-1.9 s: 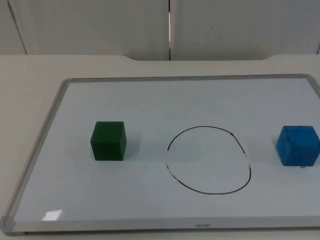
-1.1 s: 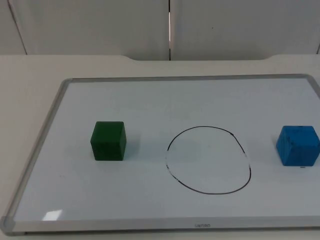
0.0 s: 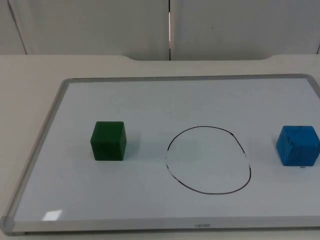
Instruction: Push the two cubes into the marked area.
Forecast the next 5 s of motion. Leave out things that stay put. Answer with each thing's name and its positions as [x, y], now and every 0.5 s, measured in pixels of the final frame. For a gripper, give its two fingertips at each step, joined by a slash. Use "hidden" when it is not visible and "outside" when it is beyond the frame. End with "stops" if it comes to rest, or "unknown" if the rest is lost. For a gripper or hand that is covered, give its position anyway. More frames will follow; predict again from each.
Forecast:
robot's left gripper: outside outside outside outside outside outside [10, 45]/[14, 43] [29, 62]/[31, 61] [34, 62]/[36, 61] [57, 97]/[59, 96] [76, 120]/[77, 120]

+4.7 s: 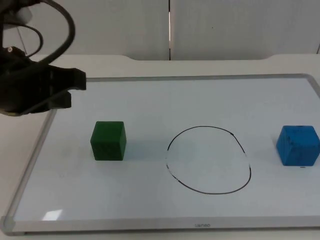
green cube: [109, 141] [109, 141] [109, 141] [109, 141] [109, 141] [115, 142] [126, 145] [139, 147] [147, 148] [155, 149] [162, 149]
robot's left gripper: [67, 102]/[68, 102] [78, 124]/[80, 123] [75, 137]/[76, 137] [83, 147]/[84, 147] [83, 147]/[85, 147] [95, 143]/[96, 143] [110, 145]/[111, 145] [120, 147]/[121, 147] [128, 149]/[130, 148] [134, 149]/[135, 149] [143, 156]/[144, 155]

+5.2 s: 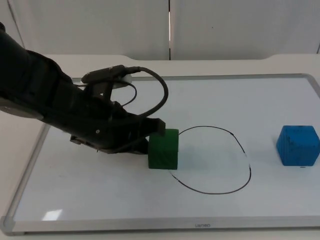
green cube: [163, 149] [171, 151] [180, 153] [187, 154] [194, 155] stops
robot's left gripper: [146, 150]/[148, 150] [154, 151]/[155, 151] [165, 157]/[165, 157] [172, 153]/[173, 153] [180, 153]/[181, 153] [159, 102]/[159, 102] outside outside outside outside outside

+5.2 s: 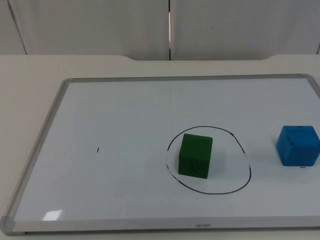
blue cube: [298, 146] [298, 146] [298, 146] [298, 146] [298, 146] [298, 146] [298, 146] [298, 146] [294, 146] [286, 147] [277, 147]
robot's right gripper: outside outside outside outside outside outside outside outside outside outside [315, 141]/[315, 141]

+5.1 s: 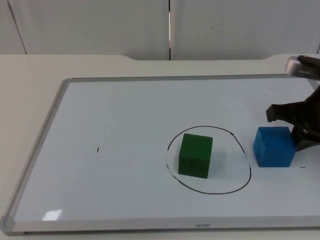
blue cube: [274, 147] [259, 148] [248, 149] [235, 152] [229, 154] stops
robot's right gripper: [314, 140]/[314, 140] [295, 139]/[295, 139] [289, 139]/[290, 139] [273, 142]/[273, 142] [267, 141]/[267, 141] [282, 100]/[282, 100] outside outside outside outside outside

